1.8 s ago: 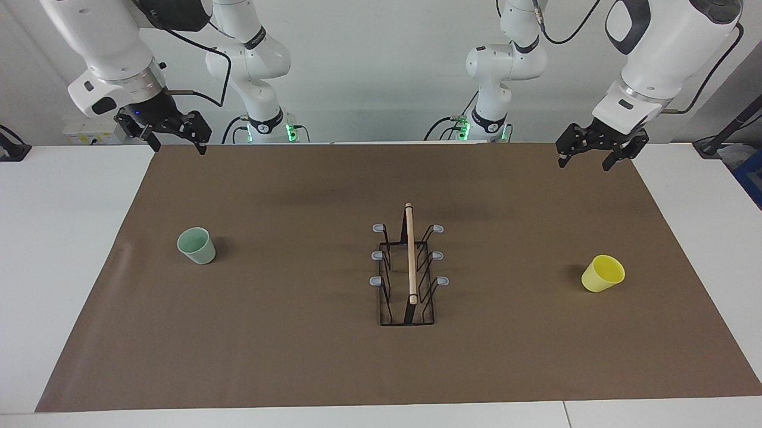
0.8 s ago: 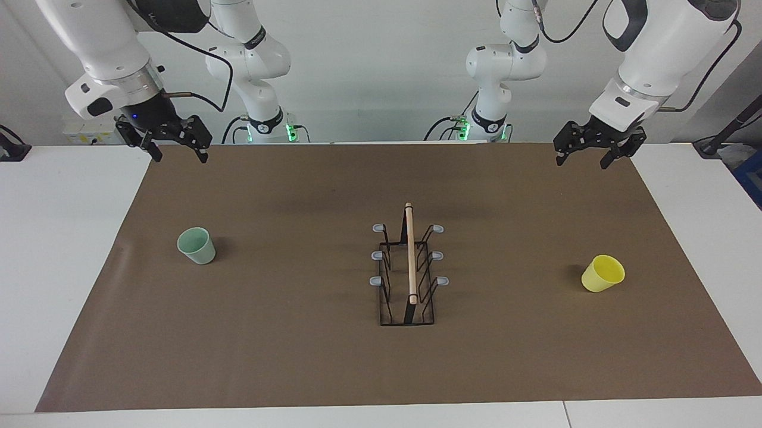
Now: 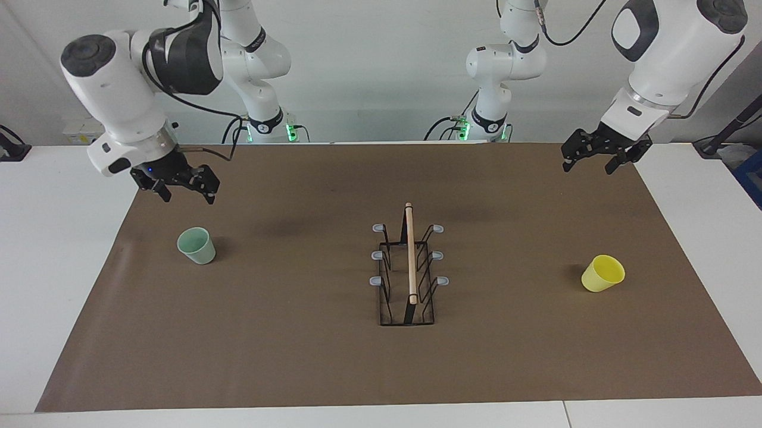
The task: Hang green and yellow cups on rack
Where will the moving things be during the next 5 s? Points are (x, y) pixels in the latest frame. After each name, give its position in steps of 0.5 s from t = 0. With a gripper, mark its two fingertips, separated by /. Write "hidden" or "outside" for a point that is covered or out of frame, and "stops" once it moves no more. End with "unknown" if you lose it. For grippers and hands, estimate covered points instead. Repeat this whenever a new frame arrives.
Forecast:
green cup: (196, 246) (196, 246) (196, 246) (196, 246) (196, 246) (194, 247) (191, 246) (189, 244) (210, 246) (251, 252) (282, 233)
robot's left gripper: (568, 169)/(608, 171) (587, 203)/(620, 200) (618, 247)/(636, 234) (646, 282)/(641, 259) (659, 291)/(638, 265) (624, 281)/(606, 254) (631, 281)/(608, 253) (624, 290)/(601, 262) (604, 295)/(583, 267) (604, 296)/(583, 269) (614, 294)/(595, 275)
robot's right gripper: (169, 199)/(210, 202) (172, 259)/(212, 258) (190, 280)/(223, 262) (200, 272)/(220, 245) (201, 264)/(212, 236) (197, 269)/(201, 240) (192, 266)/(197, 239) (184, 262)/(189, 242) (202, 265)/(215, 248) (239, 266)/(261, 251) (273, 245)/(297, 229)

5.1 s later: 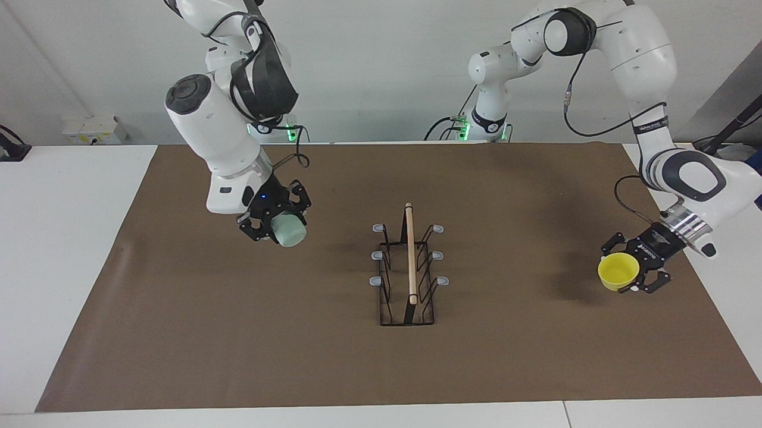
green cup: (287, 228) (315, 220) (347, 210) (367, 208) (374, 211) (376, 213) (377, 215) (380, 218) (382, 224) (380, 232) (380, 238)
yellow cup: (618, 271) (606, 242) (574, 206) (520, 198) (491, 212) (479, 218) (468, 224) (455, 227) (443, 222) (437, 220) (435, 230)
robot's left gripper: (620, 292)/(600, 272) (615, 266)/(598, 246) (580, 230)/(571, 211) (521, 220)/(525, 202) (492, 231)/(499, 216) (473, 234)/(489, 221) (459, 243)/(476, 231) (448, 246)/(467, 234) (438, 238)/(457, 226) (434, 234)/(453, 221) (426, 231)/(453, 213)
robot's right gripper: (278, 240)/(303, 224) (311, 239)/(332, 217) (351, 230)/(368, 205) (370, 227)/(386, 203) (376, 229)/(392, 207) (375, 232)/(391, 211) (380, 230)/(396, 209) (380, 234)/(396, 214) (382, 242)/(397, 222) (374, 245)/(396, 217) (354, 248)/(378, 222)

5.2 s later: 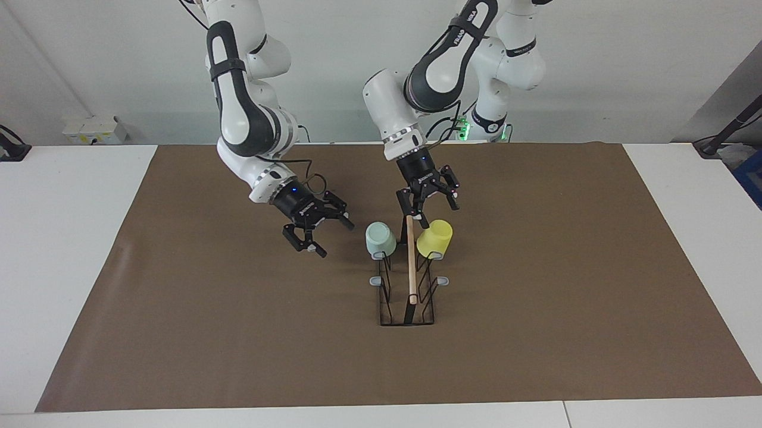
robot's left gripper: (429, 228)/(455, 211) (469, 232)/(500, 213) (503, 226)/(541, 216) (549, 215)/(587, 214) (575, 194)/(615, 196) (569, 173)/(610, 177) (563, 164)/(604, 168) (557, 160)/(598, 165) (558, 152)/(601, 157) stops
robot's right gripper: (328, 254)/(353, 229) (269, 269)/(291, 247) (204, 277)/(222, 257) (160, 279)/(179, 257) (154, 274)/(182, 249) (173, 238)/(214, 221) (162, 188)/(206, 185) (148, 158)/(191, 159) (146, 158)/(188, 159) (157, 158)/(200, 160) (164, 162)/(207, 165)

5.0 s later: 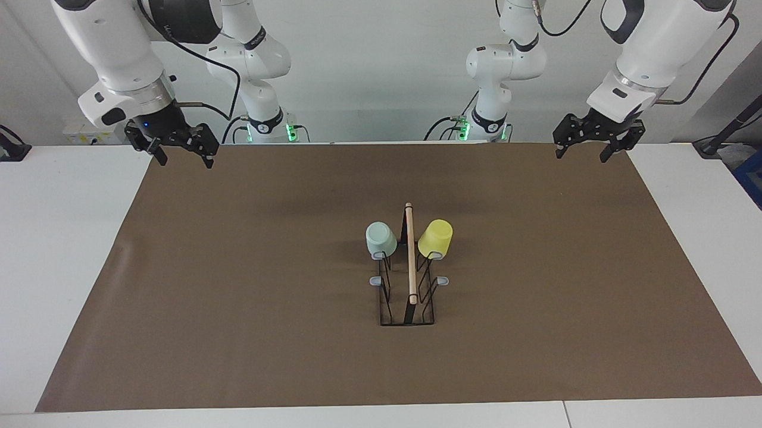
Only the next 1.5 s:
robot's left gripper: (561, 155)/(602, 159) (558, 155)/(598, 159) (555, 157)/(596, 160) (513, 174)/(553, 178)

